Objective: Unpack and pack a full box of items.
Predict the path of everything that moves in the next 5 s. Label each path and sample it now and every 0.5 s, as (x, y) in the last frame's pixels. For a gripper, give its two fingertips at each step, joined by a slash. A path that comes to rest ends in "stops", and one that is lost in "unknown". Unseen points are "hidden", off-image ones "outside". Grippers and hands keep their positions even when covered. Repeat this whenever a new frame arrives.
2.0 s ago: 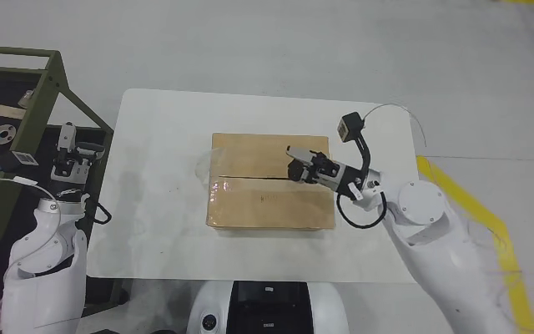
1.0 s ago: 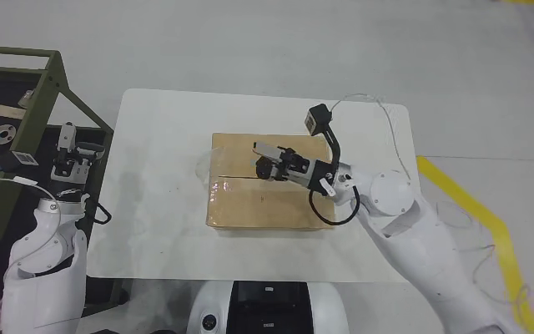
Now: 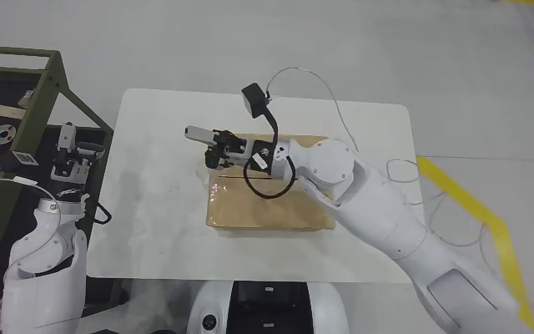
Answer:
clear tape strip: (208, 166) (205, 170) (209, 174) (211, 175) (212, 175) (207, 176) (200, 178) (206, 176) (216, 174) (227, 173) (240, 173)
robot's right gripper: (188, 129)/(208, 154) (207, 147)/(227, 171) (228, 154)/(244, 180) (243, 153)/(258, 179) (246, 146)/(257, 169) (199, 154)/(219, 176) (164, 171)/(195, 189) (171, 157)/(204, 177) (192, 160)/(226, 179) (213, 157)/(244, 178) (241, 153)/(266, 177)

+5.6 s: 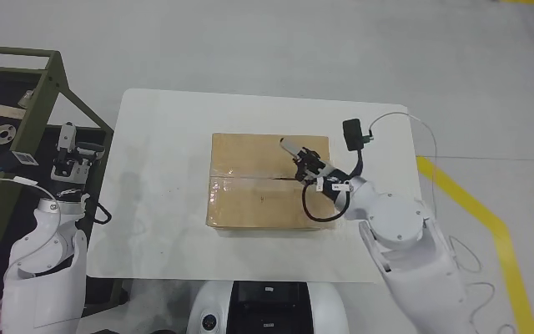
clear tape strip: (255, 173) (263, 171) (249, 170) (248, 173) (250, 176) (258, 179) (262, 183) (265, 187) (268, 191) (267, 195) (264, 199)
robot's right gripper: (281, 139)/(301, 168) (277, 146)/(299, 164) (233, 149)/(257, 165) (214, 157)/(243, 175) (232, 162)/(259, 185) (267, 151)/(291, 177) (284, 164)/(294, 186) (297, 173)/(305, 202) (311, 173)/(317, 206) (299, 189)/(310, 217) (290, 205)/(302, 222)

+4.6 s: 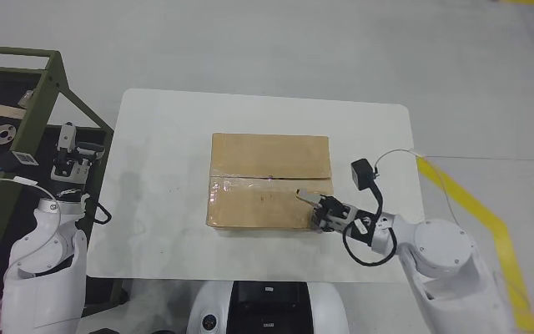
brown cardboard box: (270, 181) (270, 181) (270, 181) (270, 181) (270, 181) (270, 181) (270, 181) (270, 181) (276, 184) (282, 186) (286, 187)
clear tape strip: (267, 195) (263, 200) (266, 198) (270, 193) (270, 184) (270, 178) (271, 185) (273, 185) (277, 187) (282, 188) (286, 189)
robot's right gripper: (298, 190)/(310, 217) (289, 207)/(302, 224) (301, 213)/(301, 214) (313, 191)/(313, 191) (308, 169)/(308, 169) (309, 168)/(309, 169) (317, 181)/(317, 182) (322, 188)/(322, 188) (327, 187)/(327, 187) (332, 183)/(332, 184) (335, 182)/(335, 182)

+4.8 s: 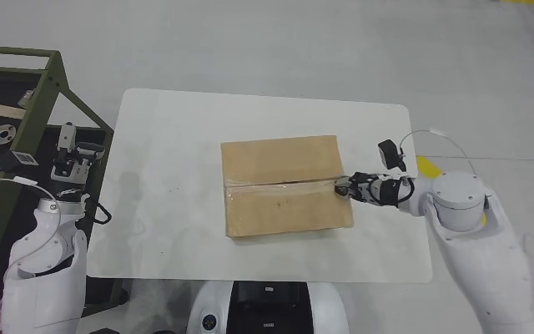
robot's right gripper: (334, 181)/(334, 182) (335, 175)/(342, 187) (339, 171)/(347, 183) (345, 171)/(356, 185) (342, 177)/(352, 190) (352, 166)/(363, 181) (346, 158)/(346, 159) (302, 167)/(302, 167) (295, 179)/(295, 180) (303, 179)/(303, 179) (316, 175)/(316, 175)

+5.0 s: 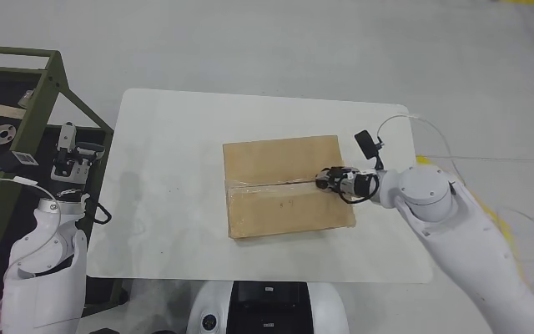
robot's right gripper: (316, 175)/(316, 175) (331, 178)/(331, 178) (352, 173)/(352, 173) (350, 160)/(350, 160) (297, 169)/(297, 169) (242, 180)/(243, 180) (221, 191)/(221, 191) (228, 188)/(228, 188) (239, 192)/(240, 192) (271, 184)/(272, 185) (295, 183)/(295, 183)

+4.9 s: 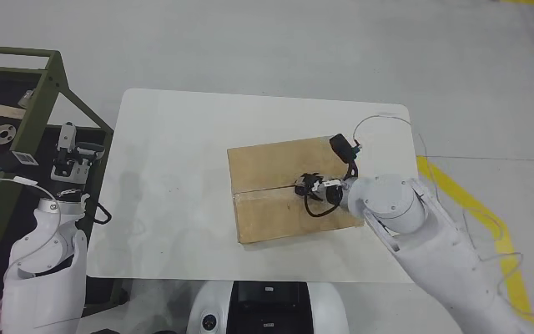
robot's right gripper: (295, 181)/(295, 181) (274, 186)/(275, 186) (267, 184)/(267, 184) (304, 178)/(304, 178) (335, 177)/(335, 178) (357, 173)/(357, 173) (352, 170)/(352, 171) (355, 166)/(355, 166) (349, 170)/(349, 170) (348, 173)/(348, 173) (352, 164)/(352, 164)

